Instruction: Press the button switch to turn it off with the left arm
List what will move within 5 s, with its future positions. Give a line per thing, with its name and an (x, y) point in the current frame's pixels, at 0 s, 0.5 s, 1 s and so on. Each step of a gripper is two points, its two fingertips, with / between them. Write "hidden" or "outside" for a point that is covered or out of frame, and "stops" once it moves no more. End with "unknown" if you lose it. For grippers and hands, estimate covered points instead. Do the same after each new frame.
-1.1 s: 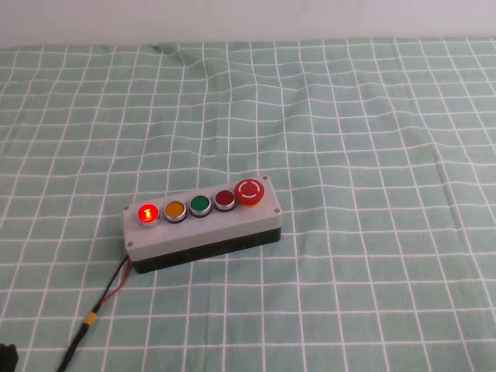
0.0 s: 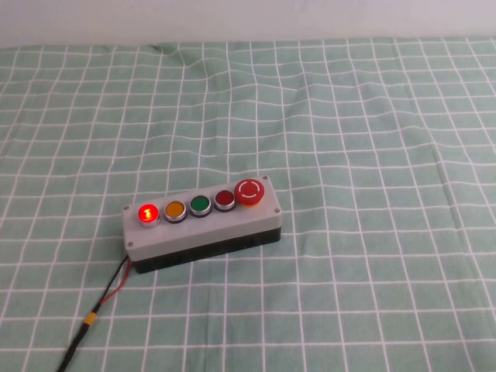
robot's left gripper: outside outside outside outside (6, 71)/(6, 71) (100, 162)/(100, 162) (129, 172)/(129, 172) (144, 215)/(144, 215) (133, 158)/(133, 158) outside outside

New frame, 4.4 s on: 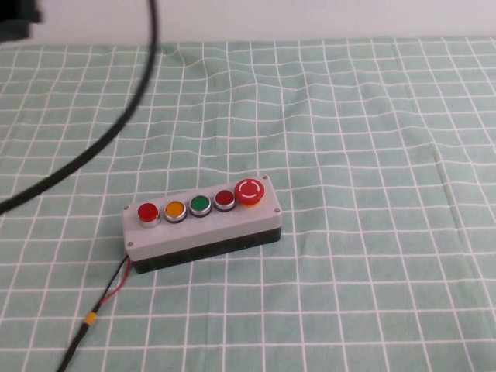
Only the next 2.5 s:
robot's left gripper: (22, 24)/(22, 24) outside outside outside outside outside

